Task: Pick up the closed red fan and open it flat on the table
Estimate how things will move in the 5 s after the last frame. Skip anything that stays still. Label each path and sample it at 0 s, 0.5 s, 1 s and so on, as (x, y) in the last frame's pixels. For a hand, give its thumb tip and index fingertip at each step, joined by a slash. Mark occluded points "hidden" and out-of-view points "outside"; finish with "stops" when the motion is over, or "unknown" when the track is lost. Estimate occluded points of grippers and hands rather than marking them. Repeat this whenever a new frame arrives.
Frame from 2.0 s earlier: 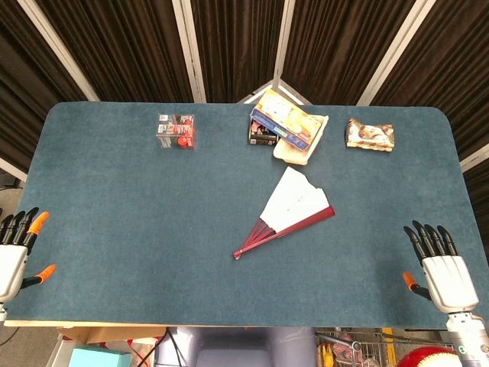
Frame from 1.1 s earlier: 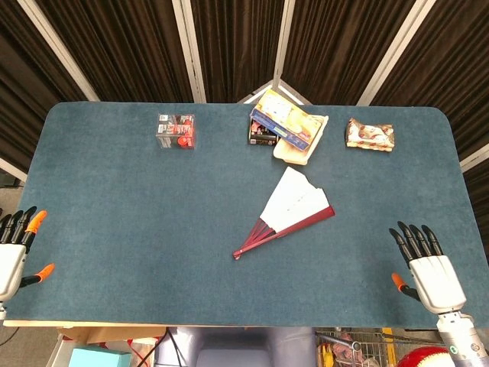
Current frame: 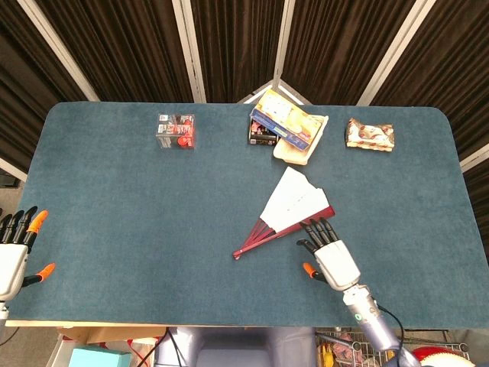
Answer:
red folding fan with white paper: (289, 209) (289, 209) (289, 209) (289, 209) (289, 209) (289, 209) (289, 209) (289, 210) (289, 208) (277, 201) (264, 195)
right robot hand: (304, 264)/(297, 243) (284, 263)/(280, 248) (276, 255)/(274, 240) (273, 252)/(270, 240) (268, 248)/(267, 236) (267, 250)/(265, 238) (261, 248)/(260, 237) (258, 244)/(259, 237) (258, 240)/(259, 232) (257, 214)/(258, 208) (257, 189)/(258, 184)

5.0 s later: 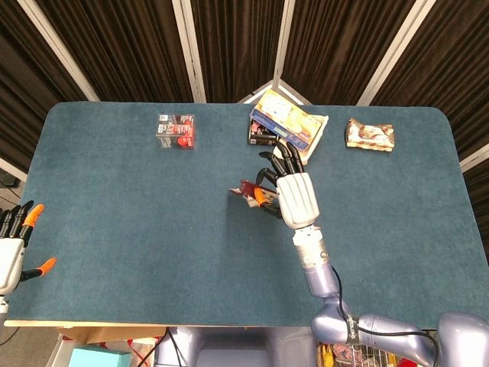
red folding fan with white paper: (264, 195) (264, 183) (254, 186) (256, 180) (250, 184) (242, 189) (236, 185) (252, 177) (256, 178) (229, 192) (222, 190)
left robot hand: (55, 258)/(43, 205) (66, 236)/(55, 180) (123, 195)/(125, 157) (173, 192)/(177, 160) (208, 196)/(214, 167) (218, 196)/(223, 177) (204, 187)/(205, 178) (181, 178)/(182, 172) (167, 177)/(168, 169) (160, 186)/(163, 174) (152, 188)/(155, 177)
right robot hand: (257, 189)/(258, 184) (258, 175)/(260, 171) (254, 176)/(256, 171) (252, 173)/(253, 168) (247, 177)/(248, 172) (237, 184)/(238, 180) (252, 191)/(251, 177) (280, 174)/(281, 169) (304, 175)/(305, 170) (316, 180)/(318, 177) (320, 182)/(322, 178)

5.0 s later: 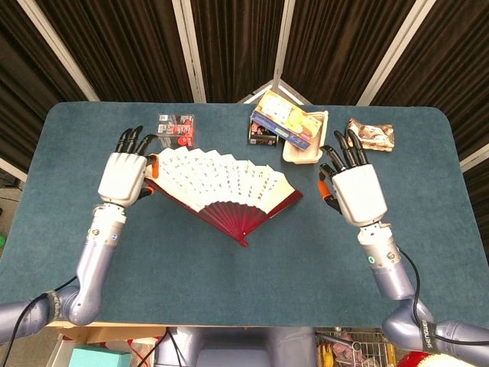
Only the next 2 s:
red folding fan with white paper: (222, 190) (189, 193) (181, 196) (185, 199) (187, 200)
left robot hand: (152, 188)/(155, 177) (106, 203)/(109, 192) (95, 227)/(102, 174) (87, 237)/(94, 183) (68, 250)/(66, 195)
right robot hand: (320, 182)/(322, 178) (314, 186)/(316, 183) (309, 190)/(312, 187) (321, 195)/(324, 192) (368, 212)/(380, 182)

